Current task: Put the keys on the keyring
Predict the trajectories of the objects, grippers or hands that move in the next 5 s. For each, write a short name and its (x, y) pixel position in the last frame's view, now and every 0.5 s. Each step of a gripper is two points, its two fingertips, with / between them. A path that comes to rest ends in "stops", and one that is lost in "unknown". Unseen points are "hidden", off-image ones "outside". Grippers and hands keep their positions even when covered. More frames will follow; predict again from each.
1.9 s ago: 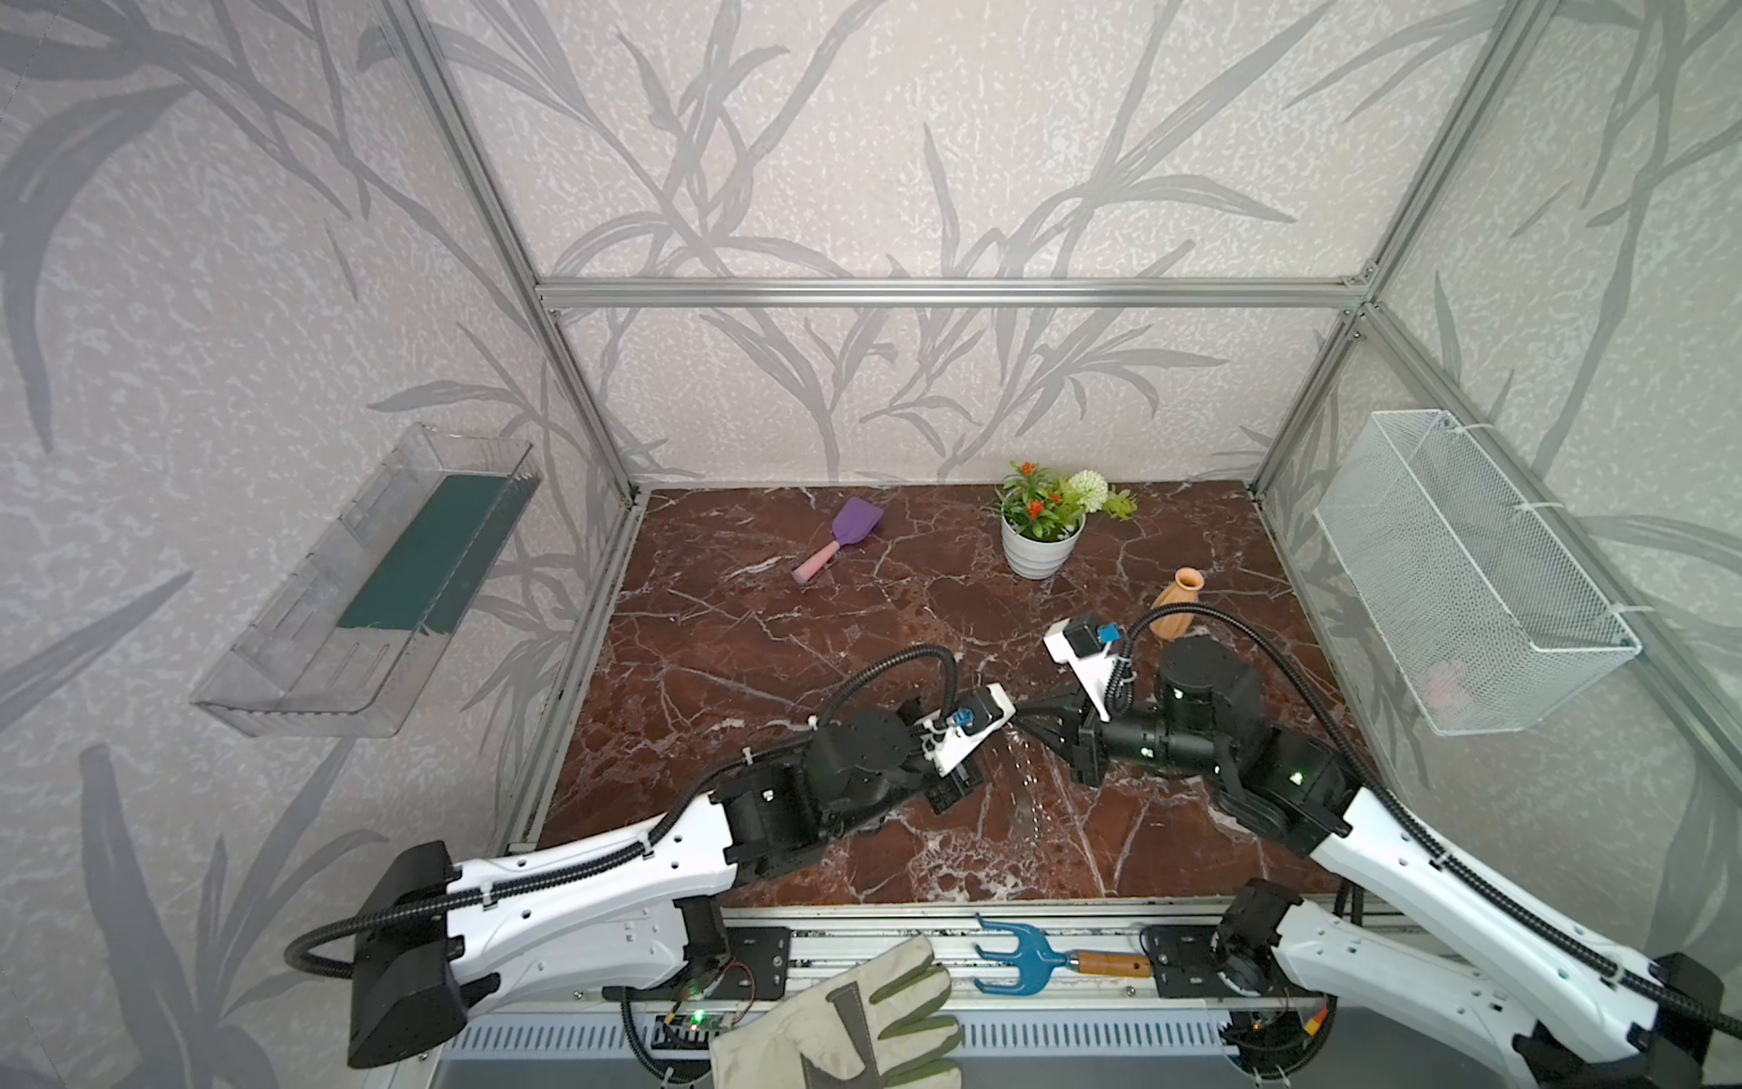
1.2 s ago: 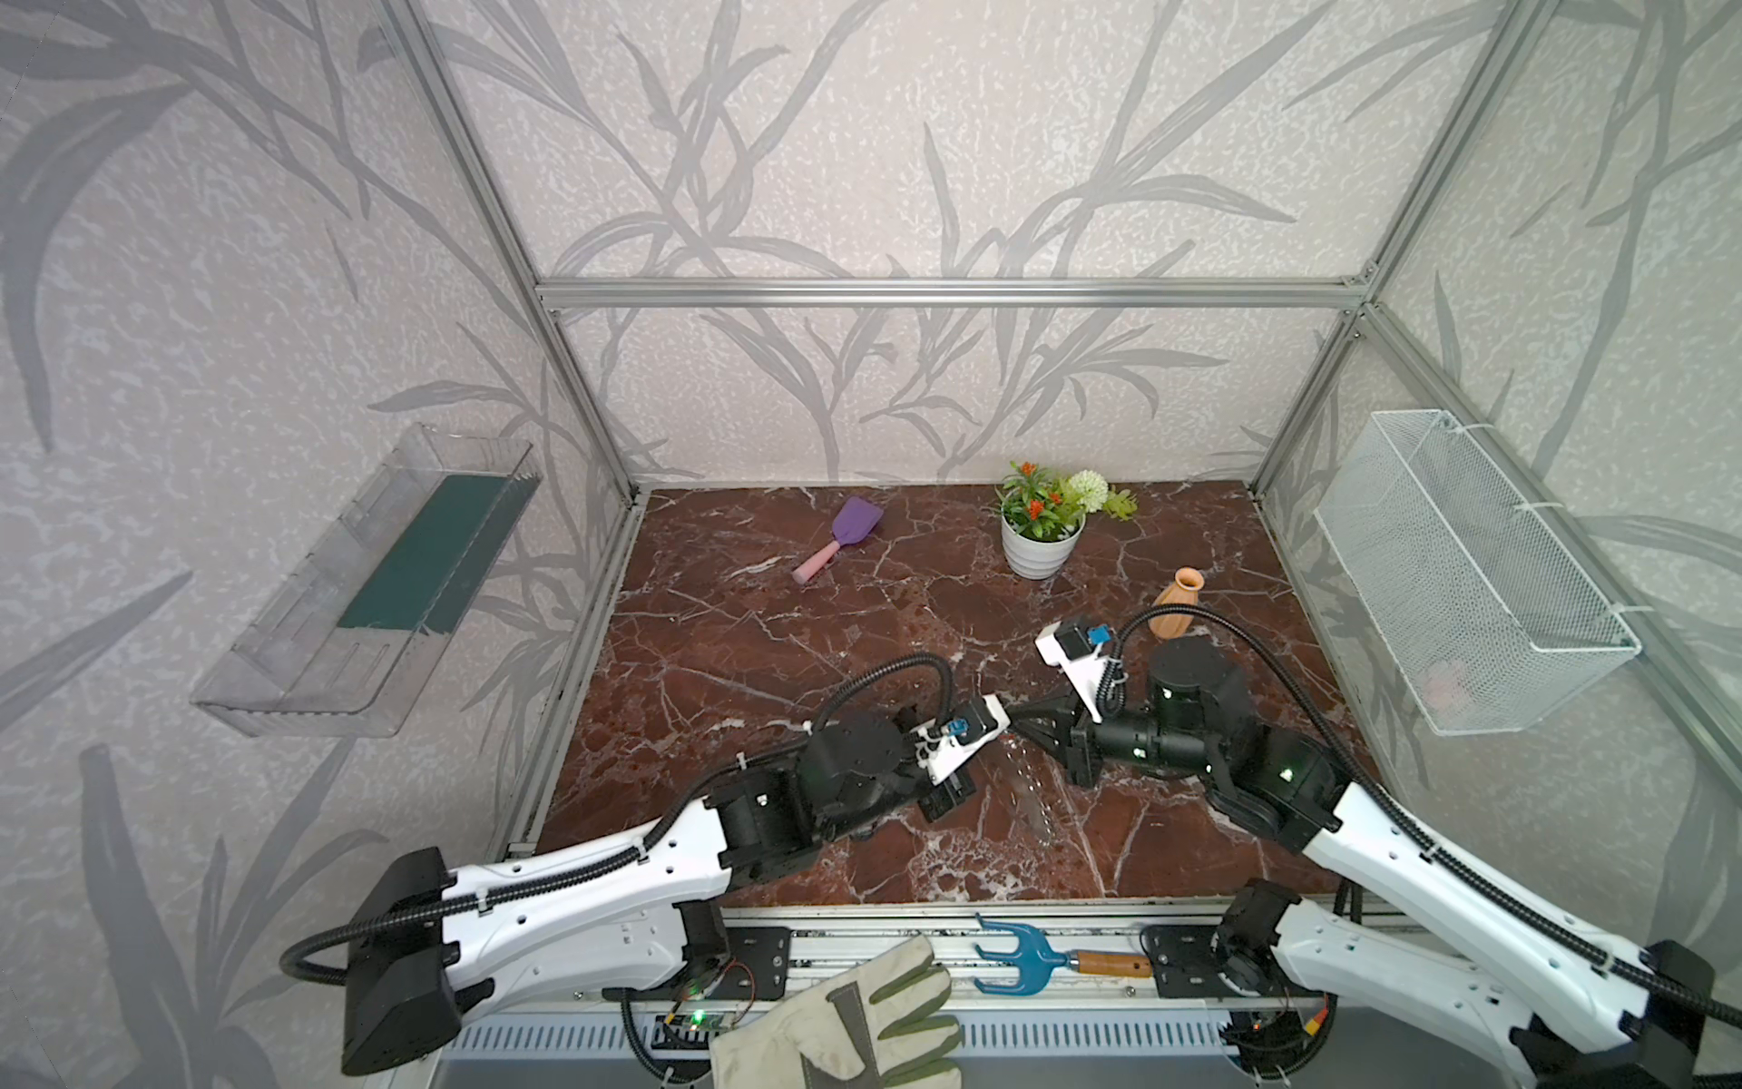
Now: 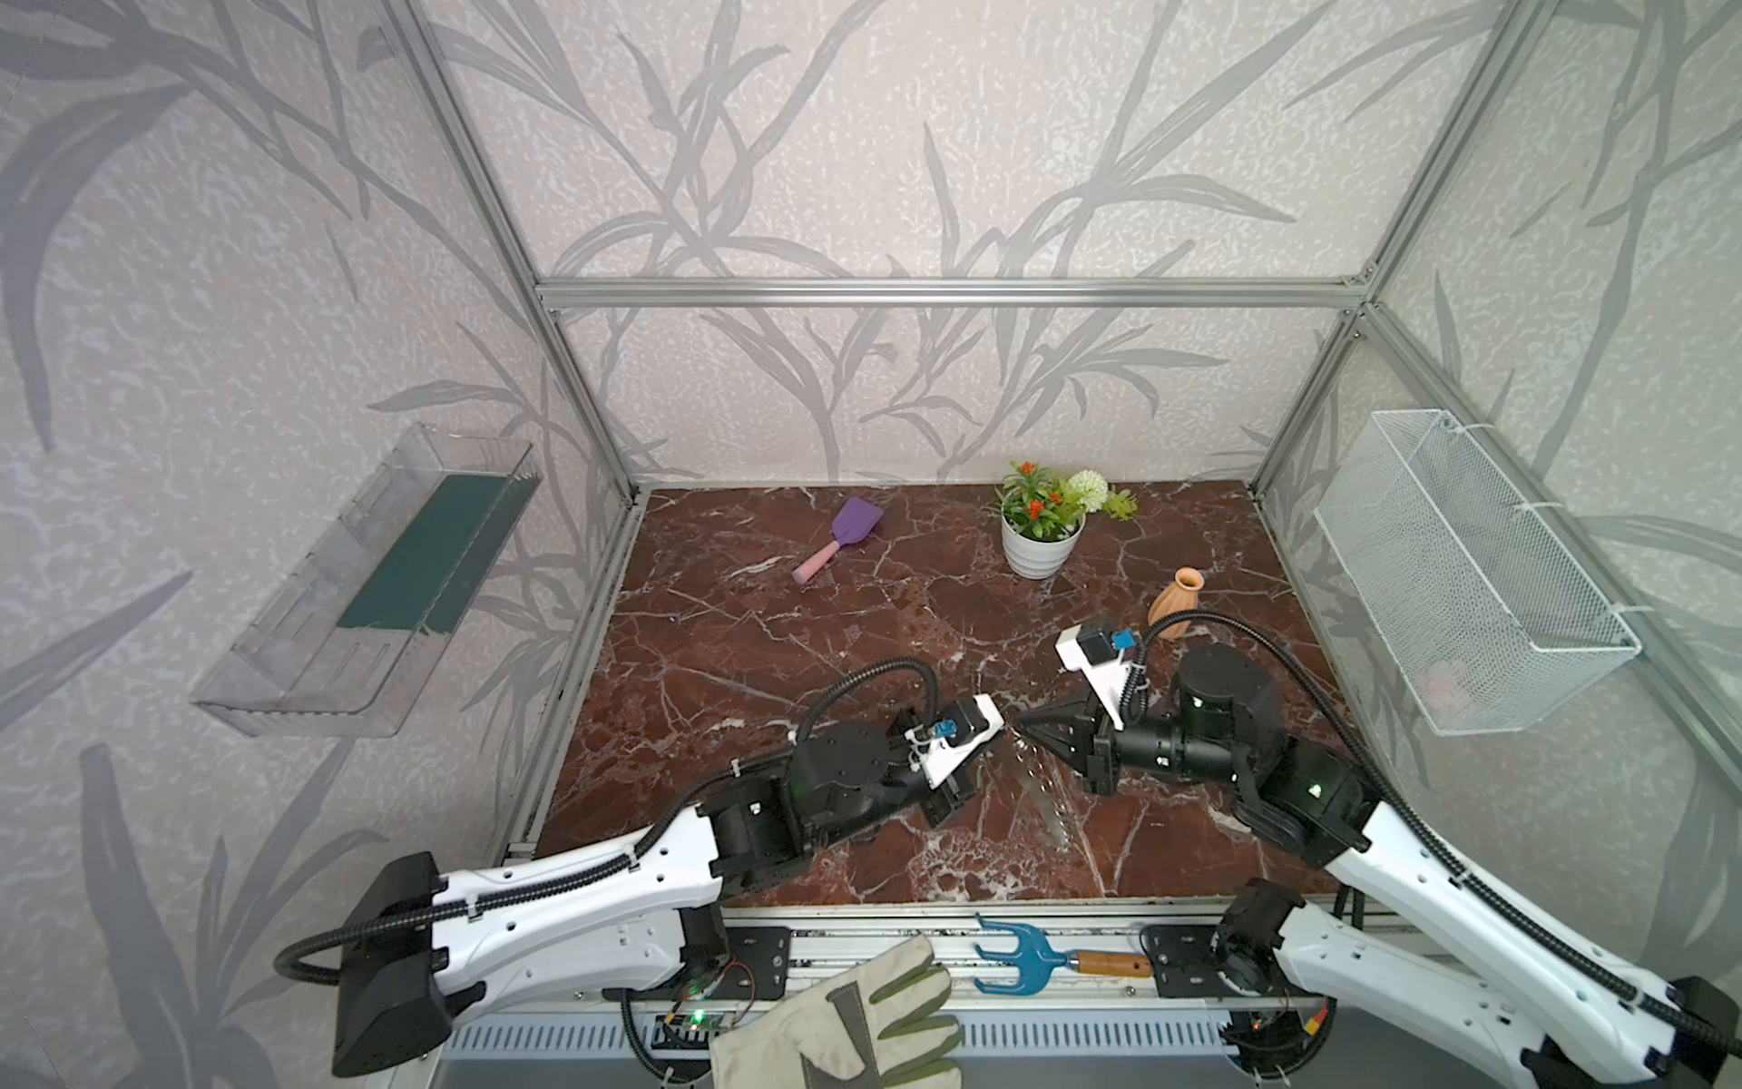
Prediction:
metal keyring holder with rings: (1037, 784) (1023, 781) (1000, 782) (1008, 784) (1019, 784) stops

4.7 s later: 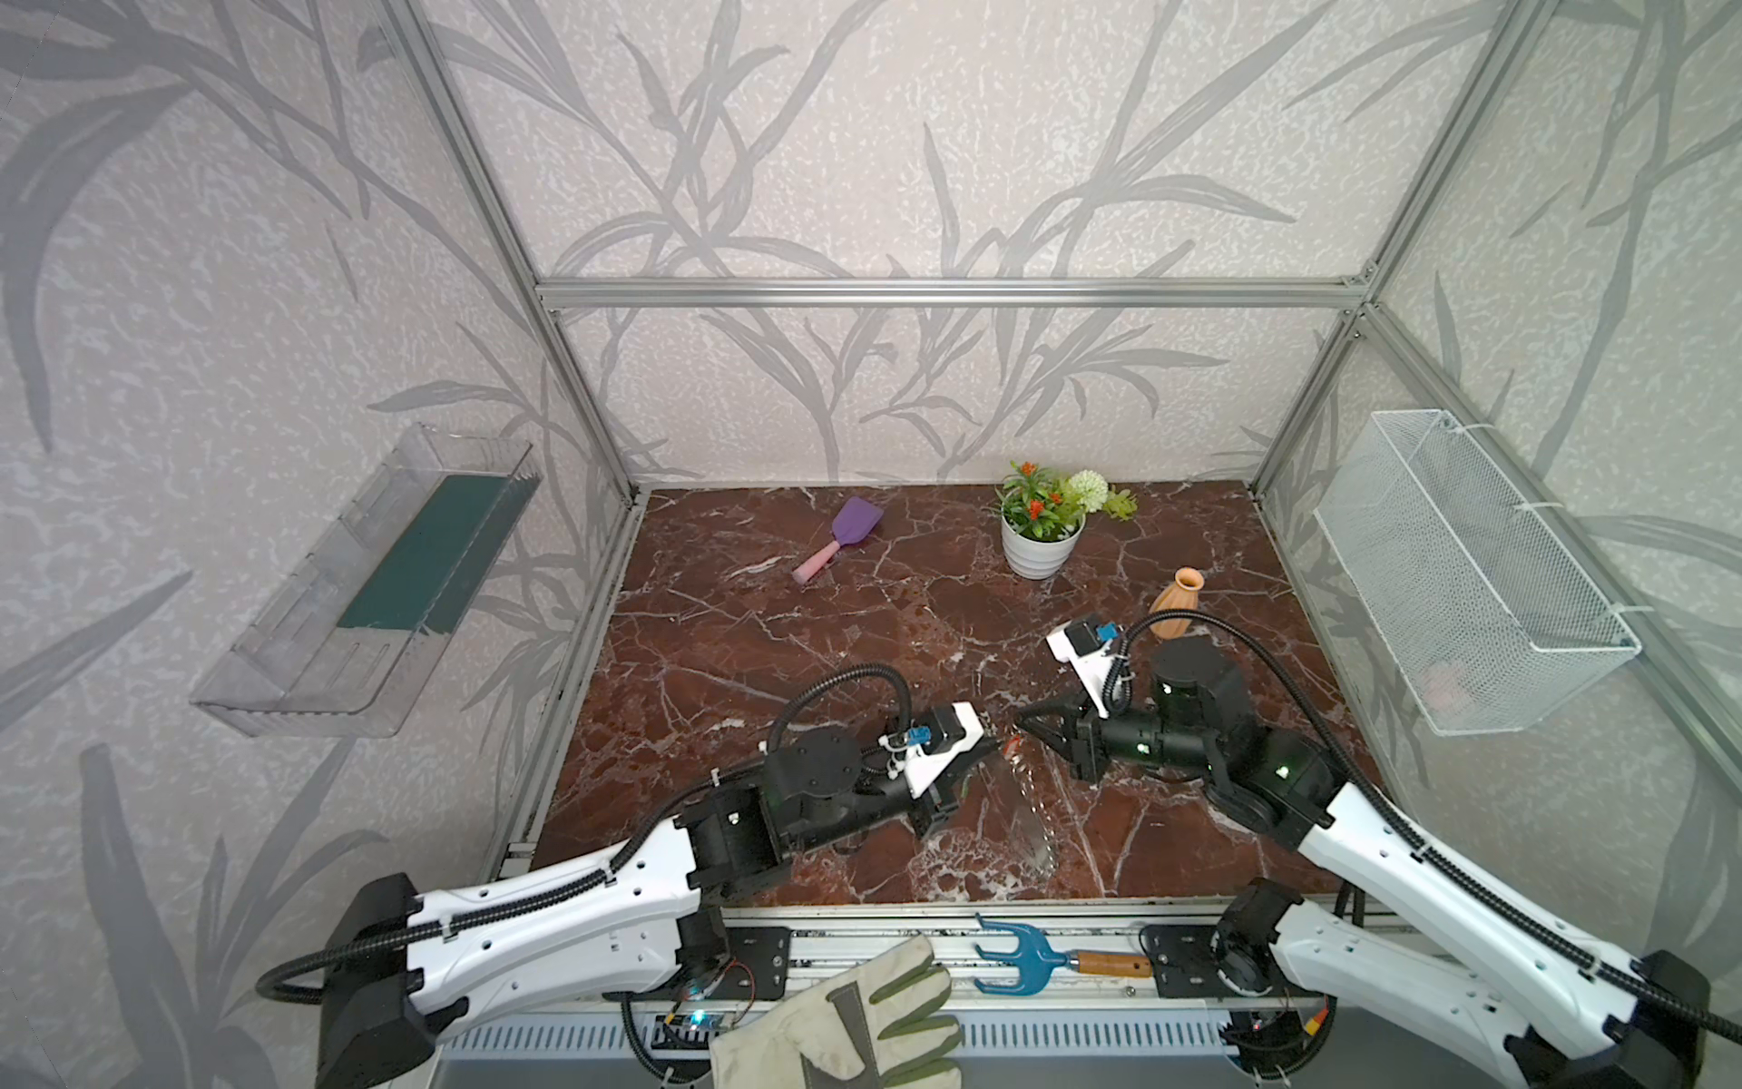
metal keyring holder with rings: (1023, 792) (1032, 792) (1032, 790) (1015, 787) (985, 787) (1006, 788) (1026, 789) stops

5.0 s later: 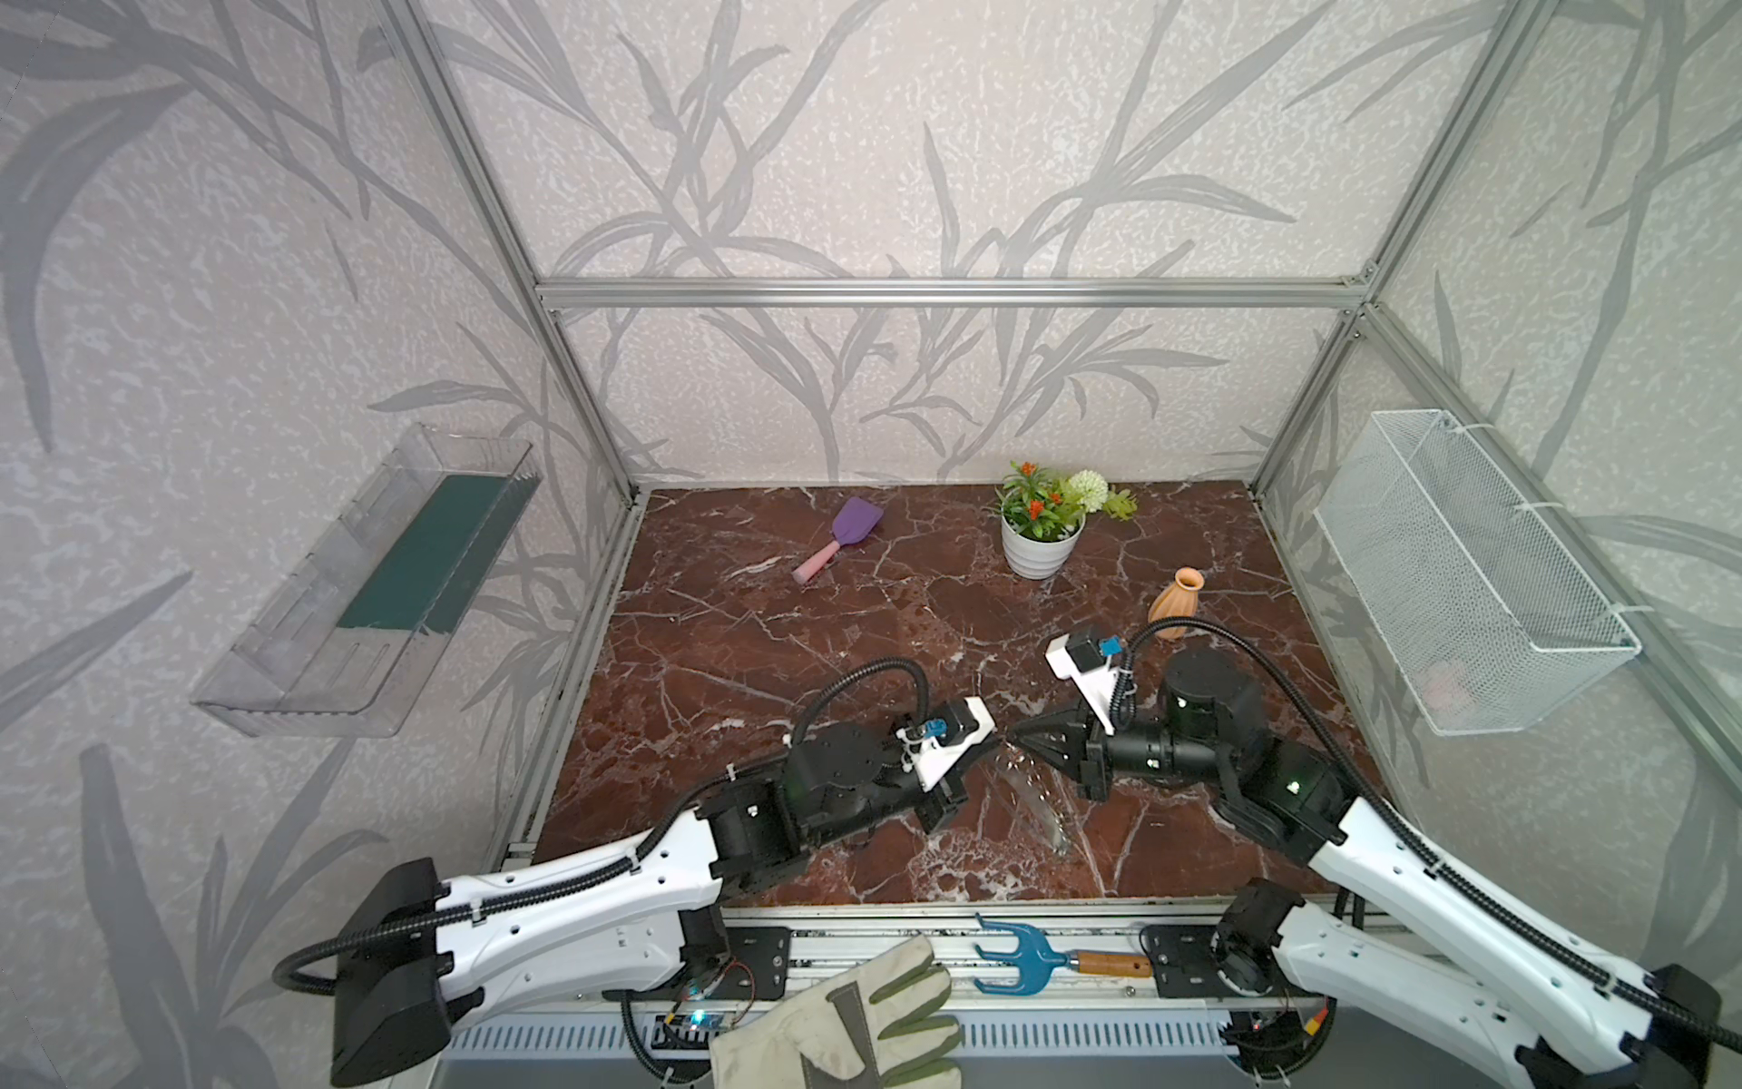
metal keyring holder with rings: (1032, 784) (1022, 785) (1012, 786) (1002, 787) (993, 780) (994, 772) stops
robot's left gripper: (997, 740)/(997, 740) (997, 739)/(997, 740) (994, 737)/(994, 738) (990, 738)/(990, 738) (984, 724)/(984, 724) (978, 712)/(978, 712) stops
robot's right gripper: (1008, 734)/(1009, 733) (1006, 735)/(1007, 734) (1007, 733)/(1007, 732) (1003, 732)/(1004, 731) (1000, 719)/(1000, 718) (994, 717)/(995, 713) (991, 707)/(992, 701) (1002, 710)/(1005, 696) (1011, 687)/(1014, 670) (998, 699)/(999, 686) (993, 694)/(993, 685)

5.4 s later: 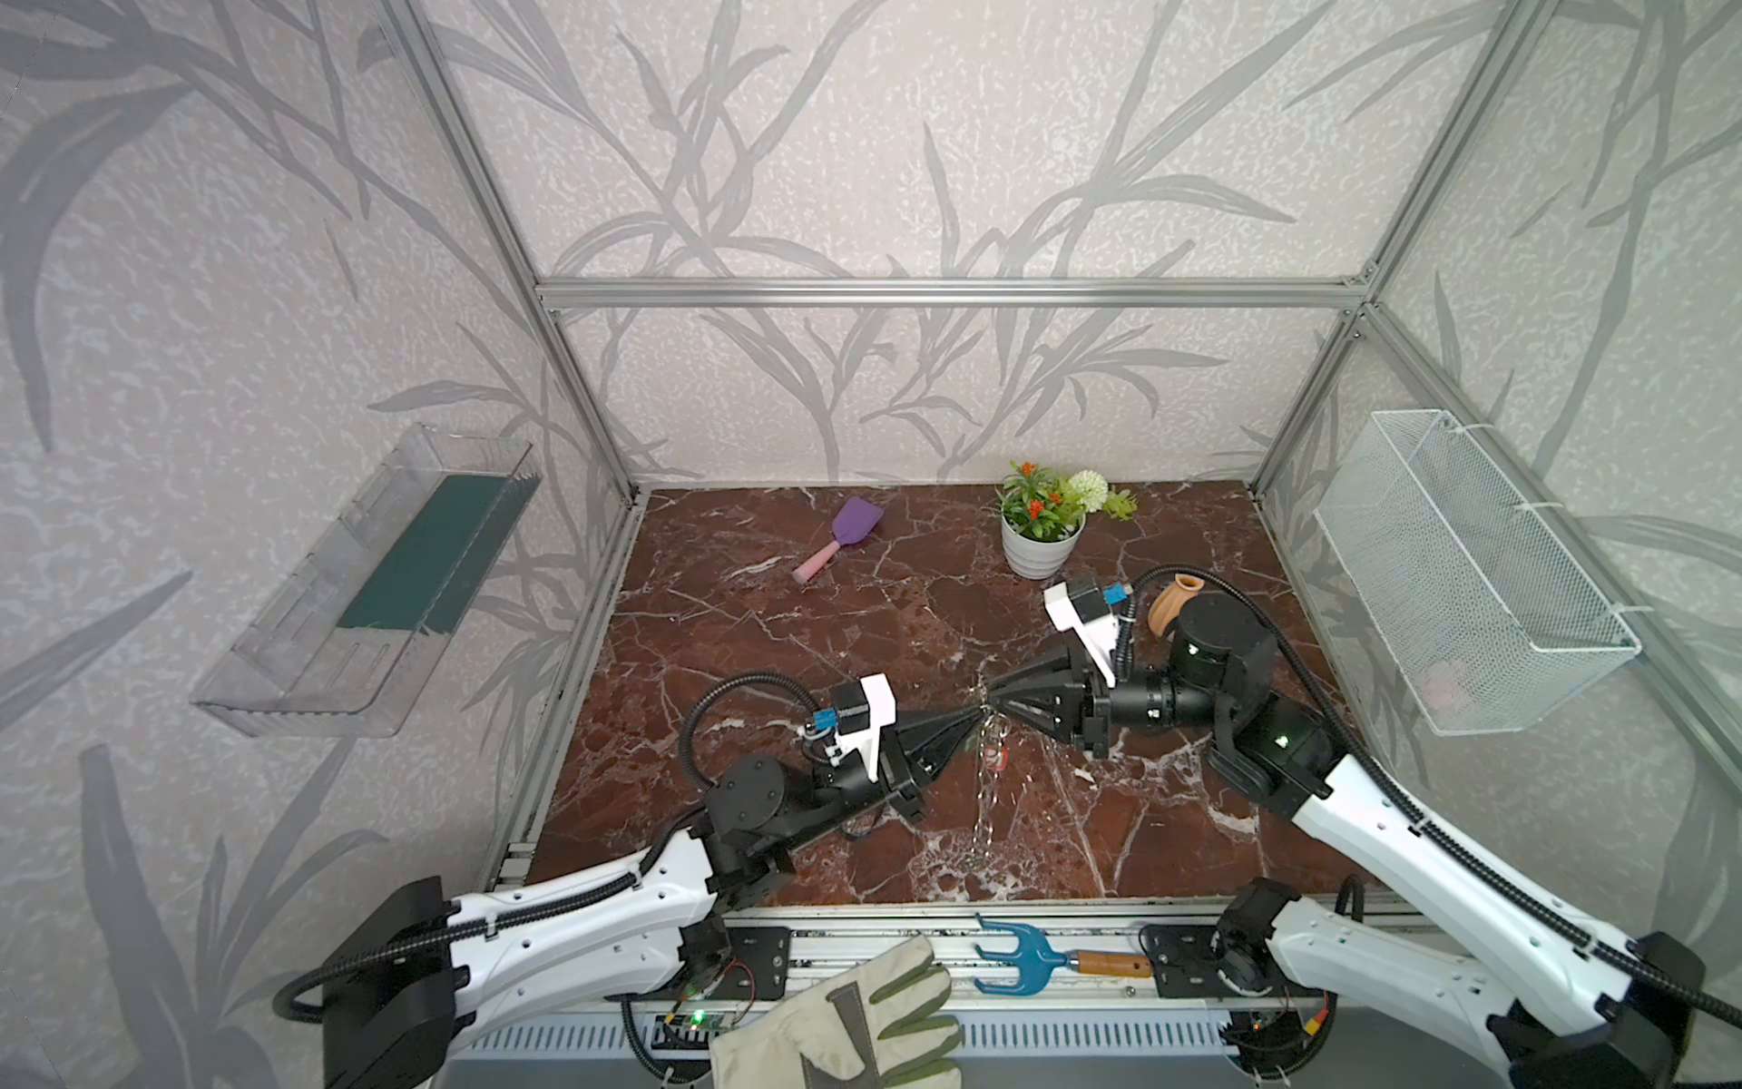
robot's left gripper: (978, 707)/(978, 707) (976, 704)/(976, 704) (972, 698)/(973, 698) (972, 700)/(972, 700) (972, 701)/(972, 701) (969, 697)/(969, 697) (955, 687)/(963, 698) (939, 668)/(955, 697) (963, 717)/(969, 742) stops
robot's right gripper: (989, 700)/(989, 688) (993, 705)/(994, 685) (990, 704)/(990, 687) (985, 699)/(986, 685) (978, 699)/(979, 689) (979, 700)/(978, 699) (982, 709)/(982, 708) (984, 720)/(985, 719) (973, 728)/(973, 726) stops

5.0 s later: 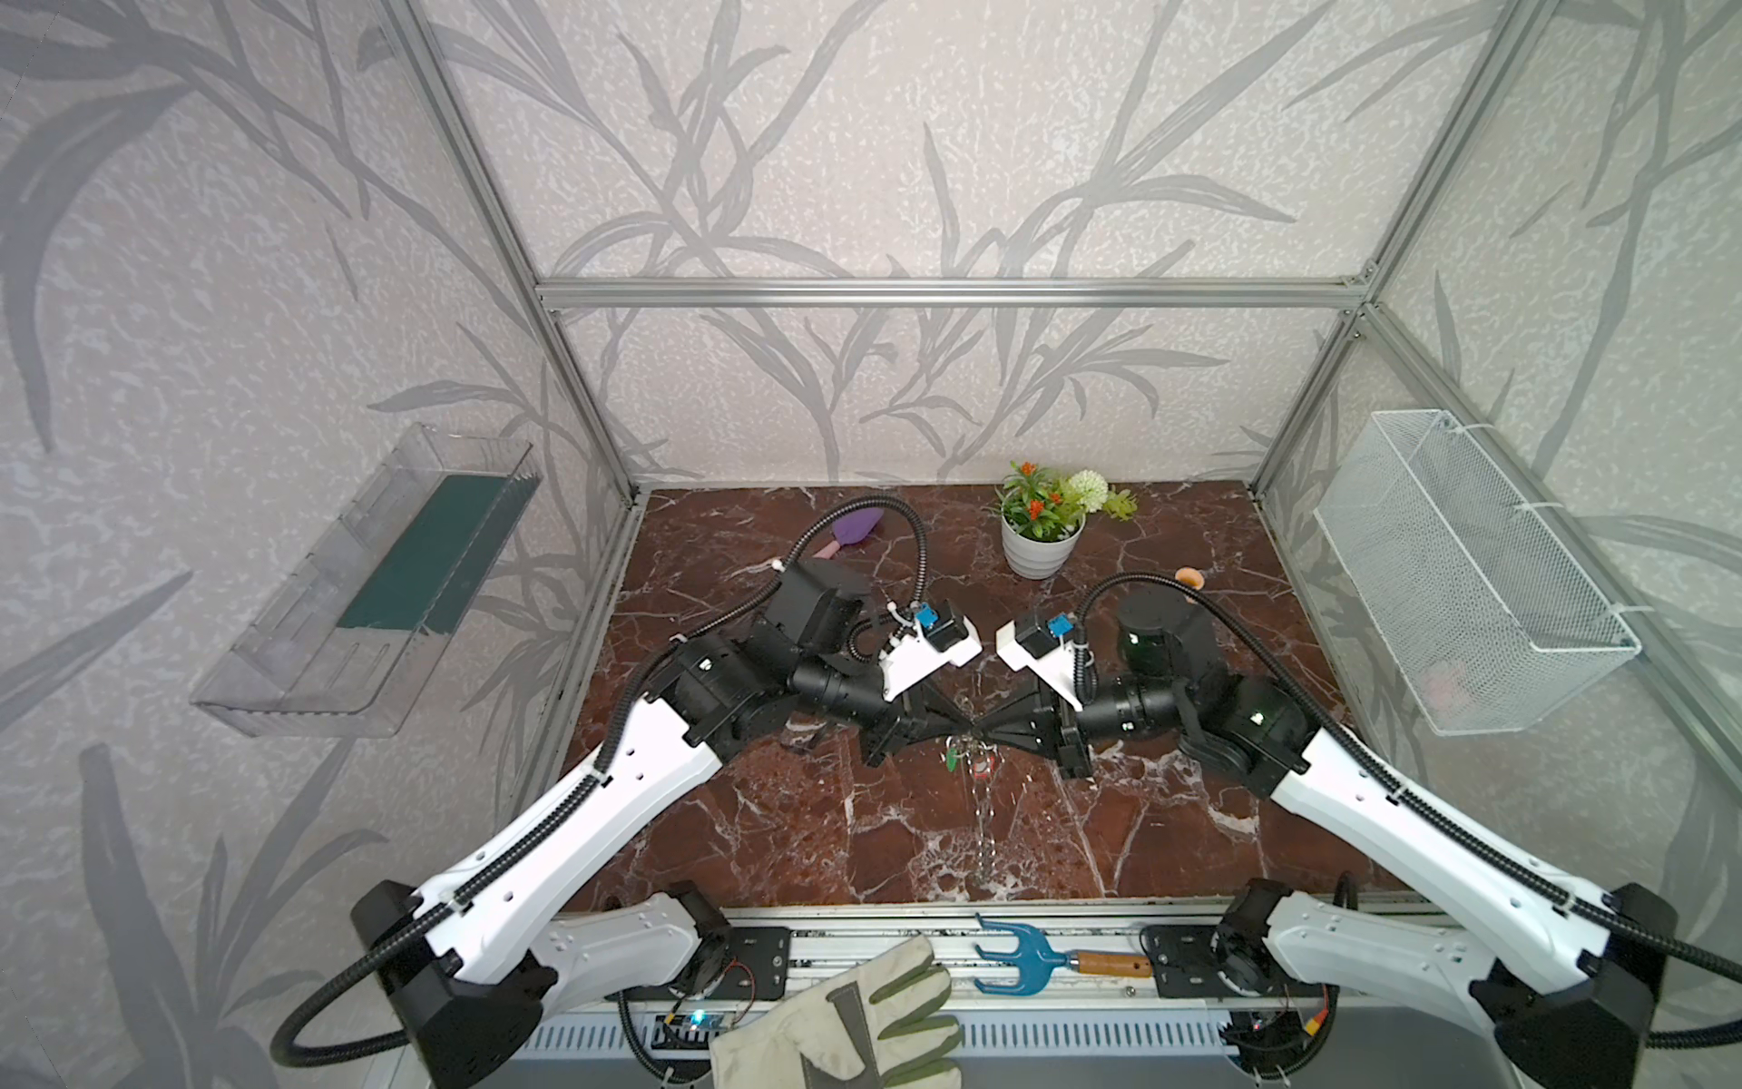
metal keyring holder with rings: (980, 790) (994, 772) (1005, 755) (1009, 740) (1010, 738) (1003, 735) (1002, 735) (998, 734) stops
key with red tag: (988, 765) (985, 751) (983, 738) stops
key with green tag: (953, 754) (942, 749) (930, 744) (919, 739) (915, 738) (917, 743) (917, 741) (920, 738) hidden hidden hidden
robot's left gripper: (969, 729)/(969, 729) (954, 721)/(954, 721) (960, 711)/(960, 711) (943, 688)/(943, 689) (940, 686)/(941, 687) (943, 694)/(944, 694) (943, 693)/(943, 693) (944, 682)/(944, 683) (947, 672)/(947, 673) (944, 679)/(944, 680) (954, 698)/(954, 699)
robot's right gripper: (973, 730)/(973, 729) (990, 703)/(994, 674) (980, 694)/(982, 670) (979, 697)/(979, 685) (977, 697)/(976, 686) (973, 686)/(973, 669) (971, 685)/(971, 684) (969, 687)/(969, 685) (965, 694)/(966, 679) stops

